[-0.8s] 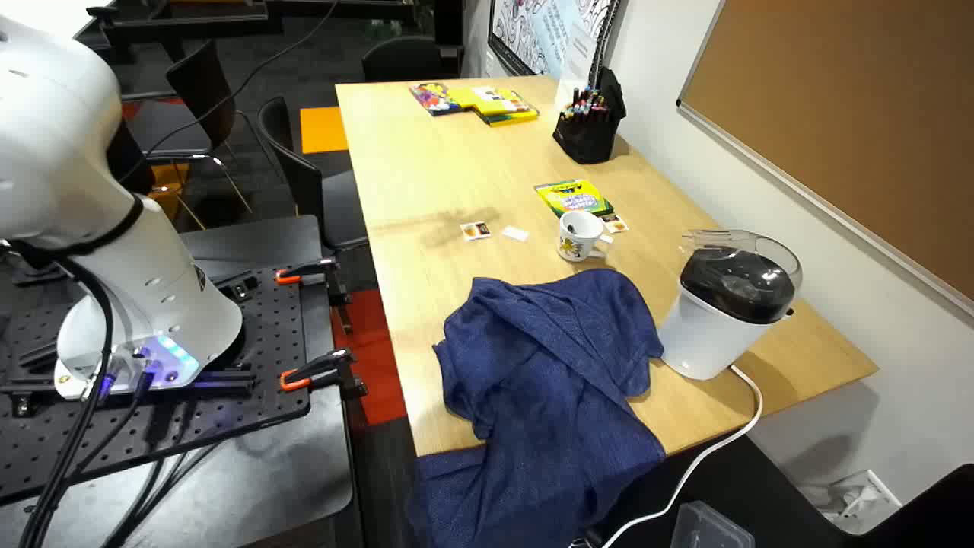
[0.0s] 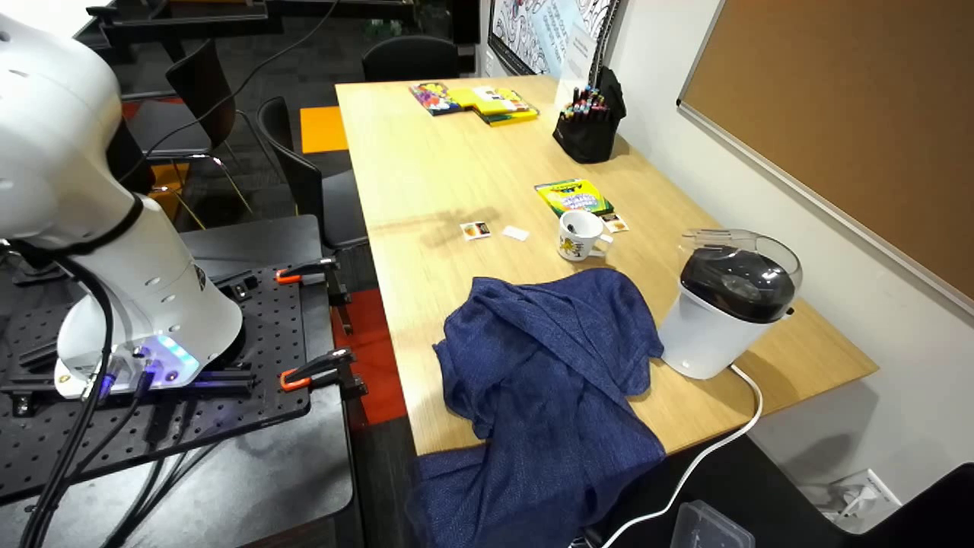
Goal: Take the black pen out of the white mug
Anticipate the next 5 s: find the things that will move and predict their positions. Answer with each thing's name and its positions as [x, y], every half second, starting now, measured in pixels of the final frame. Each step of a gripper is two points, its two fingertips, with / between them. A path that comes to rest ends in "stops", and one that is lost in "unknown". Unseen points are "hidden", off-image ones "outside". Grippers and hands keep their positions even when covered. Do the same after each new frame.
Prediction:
gripper: [470, 70]/[462, 29] [541, 86]/[519, 55] [576, 127]/[542, 102] [580, 170]/[546, 145] [579, 199]/[546, 174] [581, 201]/[549, 176] [586, 210]/[554, 187] [588, 222]/[556, 202] [590, 230]/[564, 213] [585, 236]/[568, 225] [580, 233]/[574, 229]

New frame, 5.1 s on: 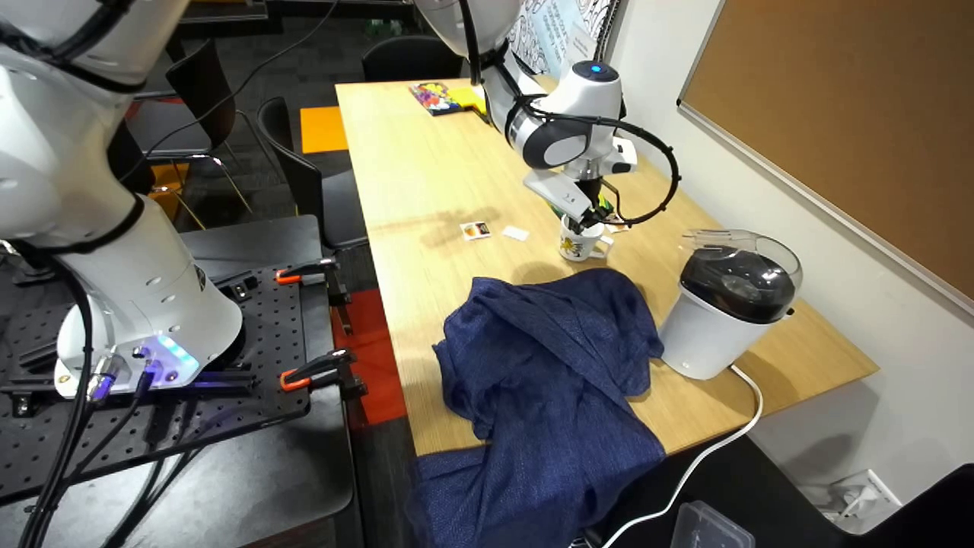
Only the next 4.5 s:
black pen: [578, 237] [582, 221] [563, 198] [542, 190] [524, 183] hidden [489, 269] [486, 267] [481, 266] [475, 267]
gripper: [580, 232]/[574, 228] [582, 217]/[577, 213] [565, 193]/[559, 189] [541, 182]/[535, 178] [524, 185]/[517, 181] [517, 207]/[511, 203] [502, 245]/[495, 241] [510, 259]/[484, 241] [521, 229]/[484, 207] [528, 202]/[496, 174]

